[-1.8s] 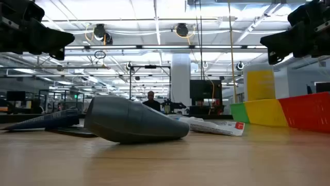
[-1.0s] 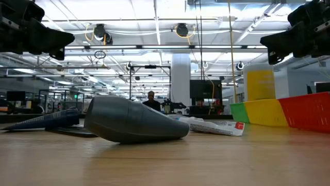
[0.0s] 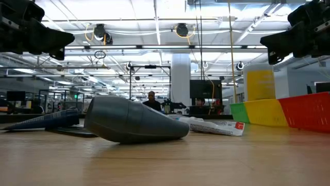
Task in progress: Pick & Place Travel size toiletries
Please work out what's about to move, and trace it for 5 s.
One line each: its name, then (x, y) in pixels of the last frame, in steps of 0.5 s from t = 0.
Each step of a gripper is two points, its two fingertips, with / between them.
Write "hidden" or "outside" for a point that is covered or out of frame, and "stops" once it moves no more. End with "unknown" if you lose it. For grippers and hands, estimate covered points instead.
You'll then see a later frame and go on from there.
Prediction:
small gray bottle: hidden hidden hidden hidden hidden hidden hidden hidden (224, 87) (252, 96) hidden
robot's left gripper: (75, 38)/(74, 37) (75, 36)/(74, 35) (79, 18)/(78, 16) (104, 39)/(104, 39) (115, 73)/(114, 73) (115, 110)/(115, 112) (124, 120)/(125, 121) (120, 112)/(123, 113) (116, 110)/(120, 112) stops
robot's right gripper: (263, 56)/(263, 56) (261, 35)/(261, 35) (243, 45)/(243, 45) (198, 54)/(198, 55) (160, 83)/(164, 86) (125, 97)/(137, 100) (129, 122)/(140, 122) (150, 97)/(156, 97) (244, 95)/(243, 94) (256, 110)/(253, 111) (262, 113)/(258, 110)

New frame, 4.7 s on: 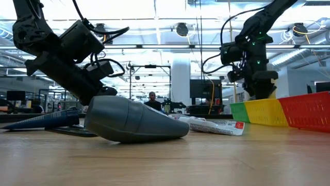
small white tube: (180, 119) (180, 119) (180, 119) (180, 119) (181, 118) (245, 102) hidden hidden hidden hidden hidden
robot's left gripper: (115, 111)/(119, 112) (115, 111)/(119, 112) (117, 109)/(121, 111) (117, 109)/(120, 111) (116, 109)/(120, 111) (115, 111)/(119, 112) (115, 110)/(119, 112) (115, 110)/(119, 111) (119, 109)/(123, 110) (162, 116)/(162, 116) (170, 131)/(170, 131)
robot's right gripper: (260, 113)/(256, 113) (252, 101)/(250, 98) (196, 70)/(200, 75) (170, 115)/(175, 117) (174, 123)/(175, 123) (251, 88)/(251, 88) (276, 111)/(274, 111) (256, 96)/(253, 94) (173, 77)/(178, 85) (173, 117)/(180, 127) (172, 121)/(179, 132)

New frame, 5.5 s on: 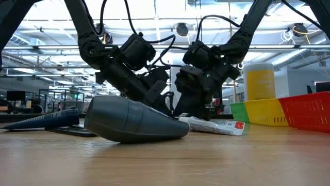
dark gray tube: (179, 118) (196, 83) (275, 70) hidden hidden hidden hidden hidden hidden hidden hidden
white and red toothpaste tube: (212, 127) (212, 127) (212, 127) (212, 127) (212, 127) (212, 127) (212, 127) (212, 127) (211, 126) (217, 103) (286, 36)
robot's left gripper: (169, 131)/(169, 131) (169, 125)/(169, 125) (171, 119)/(171, 119) stops
robot's right gripper: (174, 123)/(177, 130) (186, 103)/(187, 104) (304, 61)/(304, 61) outside outside (296, 73)/(296, 87) (212, 13)/(205, 31) (201, 78)/(198, 89) (211, 135)/(209, 131) (222, 111)/(221, 111) (295, 41)/(295, 42)

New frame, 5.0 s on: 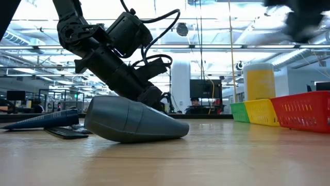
robot's left gripper: (170, 120)/(170, 120) (170, 119)/(170, 120) (168, 117)/(169, 117) (169, 117)/(169, 117) (169, 117)/(169, 117) (154, 78)/(155, 78) (149, 88)/(150, 88) (171, 93)/(172, 93) stops
robot's right gripper: (295, 41)/(295, 42) outside outside outside (268, 9)/(264, 20) (202, 62)/(203, 63) (274, 50)/(261, 62) outside outside outside outside

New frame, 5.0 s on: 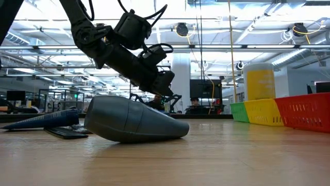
large gray bottle: (136, 119) (136, 119) (136, 119) (136, 119) (136, 119) (136, 119) (142, 119) (170, 117) (225, 60) (253, 91) hidden
white and purple tube: hidden hidden hidden hidden hidden hidden hidden (119, 121) (122, 121) (130, 120) (130, 120)
robot's left gripper: (172, 93)/(173, 93) (172, 93)/(173, 94) (173, 94)/(174, 94) (151, 73)/(151, 73) (106, 83)/(106, 83) (106, 78)/(106, 78) (90, 111)/(91, 111) (99, 123)/(100, 123) (109, 118)/(110, 119) (133, 103)/(134, 104) (137, 75)/(138, 76)
robot's right gripper: outside (275, 83)/(275, 84) (273, 112)/(271, 111) (211, 54)/(211, 60) (193, 39)/(189, 48) (177, 66)/(168, 76) (131, 89)/(119, 97) (135, 132)/(129, 128) (221, 63)/(219, 63) (244, 105)/(246, 104) (238, 96)/(242, 97)

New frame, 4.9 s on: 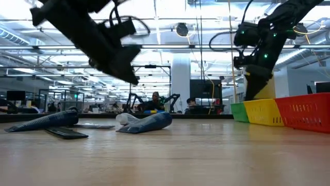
white and purple tube: (130, 120) (130, 120) (131, 120) (134, 112) (152, 76) (167, 62) (167, 61) (181, 65) (252, 73) (285, 96) hidden
robot's left gripper: (137, 81)/(138, 82) (124, 74)/(125, 74) (125, 116)/(133, 114) (130, 126)/(132, 126) (168, 65)/(168, 63) (174, 62)/(174, 59) (176, 59)/(176, 56) (174, 62)/(173, 51) (165, 84)/(168, 73) (163, 84)/(169, 78) (156, 81)/(163, 78)
robot's right gripper: (244, 103)/(247, 102) (208, 61)/(207, 69) (203, 80)/(202, 84) (203, 75)/(202, 80) (194, 68)/(188, 59) (187, 59)/(184, 54) (177, 63)/(173, 56) (175, 68)/(174, 67) (246, 76)/(246, 76) (282, 98)/(282, 98) (261, 78)/(263, 83)

